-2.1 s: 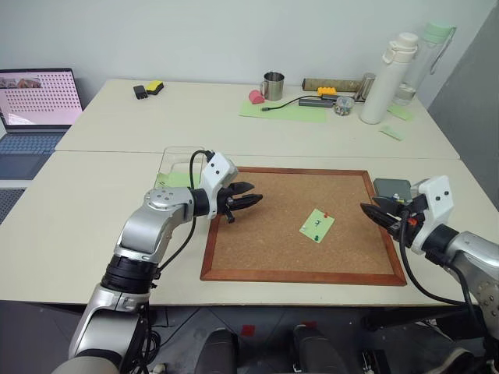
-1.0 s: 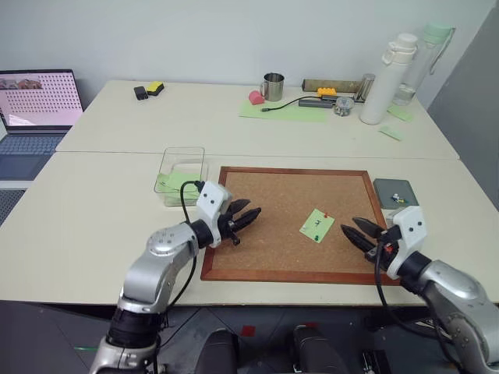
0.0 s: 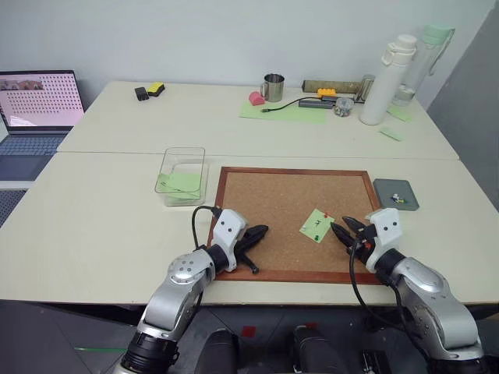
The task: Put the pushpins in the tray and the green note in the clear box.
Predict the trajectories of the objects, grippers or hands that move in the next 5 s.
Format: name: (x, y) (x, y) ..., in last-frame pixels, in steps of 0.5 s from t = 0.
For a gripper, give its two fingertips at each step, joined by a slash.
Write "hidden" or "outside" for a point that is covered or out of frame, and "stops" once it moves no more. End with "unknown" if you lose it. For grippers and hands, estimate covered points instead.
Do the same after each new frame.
red pushpin: (326, 215) (325, 215) hidden hidden hidden hidden hidden hidden (380, 192) stops
right gripper: (331, 223)/(342, 217) (315, 218)/(325, 213) (315, 211)/(320, 208) (317, 207)/(320, 205) (342, 196)/(345, 194) (367, 185)/(370, 183) (385, 182)/(389, 180) (380, 188)/(385, 186) (343, 203)/(352, 198) (300, 233)/(308, 224) (297, 234)/(303, 227)

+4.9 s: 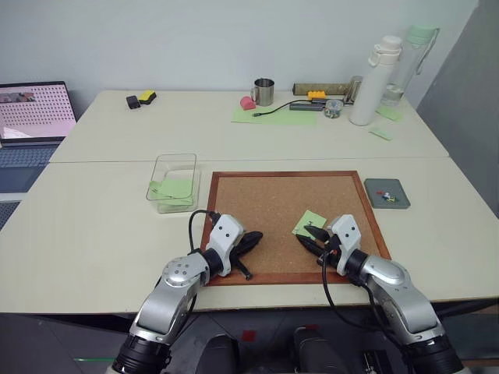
clear pushpin: (296, 230) (296, 230) (296, 230) (297, 230) (296, 230) (296, 230) (295, 230) (292, 230) hidden (285, 228) (293, 228)
green paper note: (309, 227) (309, 227) (307, 225) (308, 224) (307, 224) (307, 224) (306, 224) (305, 224) (302, 224) (297, 219) (303, 214)
left gripper: (263, 235)/(260, 232) (263, 235)/(260, 232) (262, 235)/(260, 232) (262, 235)/(260, 232) (261, 235)/(259, 232) (261, 235)/(259, 232) (260, 235)/(257, 232) (258, 235)/(256, 233) (254, 237)/(252, 235) (257, 235)/(254, 232) (278, 222)/(275, 220)
right gripper: (296, 235)/(304, 226) (299, 232)/(301, 229) (323, 200)/(326, 198) (373, 187)/(376, 185) (382, 184)/(387, 182) (380, 179)/(390, 178) (306, 204)/(315, 197) (282, 230)/(291, 223) (283, 227)/(286, 223) (281, 228)/(284, 225) (289, 230)/(290, 226)

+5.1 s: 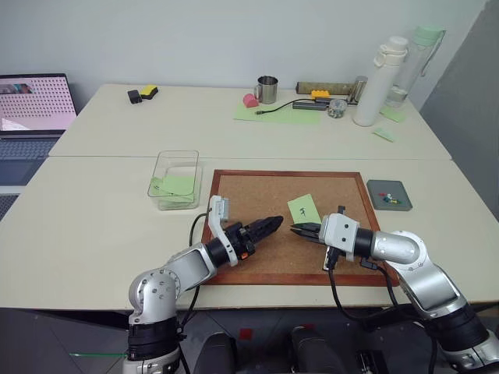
clear pushpin: (295, 228) (281, 237) (278, 239) (278, 236) (284, 224) hidden hidden hidden hidden hidden hidden
green paper note: (305, 213) (291, 215) (288, 216) (283, 217) (286, 222) (318, 224) (302, 206) (286, 187) (234, 157) (208, 167) (181, 177)
left gripper: (283, 219)/(280, 217) (287, 210)/(288, 206) (288, 217)/(289, 213) (283, 218)/(284, 215) (286, 220)/(287, 218) (322, 224)/(321, 221) (306, 205)/(305, 203) (290, 187)/(288, 185) (237, 159)/(235, 157) (237, 171)/(231, 165) (236, 184)/(228, 173)
right gripper: (291, 230)/(292, 226) (277, 238)/(277, 235) (274, 241)/(274, 237) (274, 238)/(274, 234) (301, 220)/(301, 216) (384, 196)/(388, 193) (369, 191)/(375, 187) (353, 186)/(362, 180) (317, 195)/(327, 184) (318, 200)/(327, 188) (318, 205)/(327, 192)

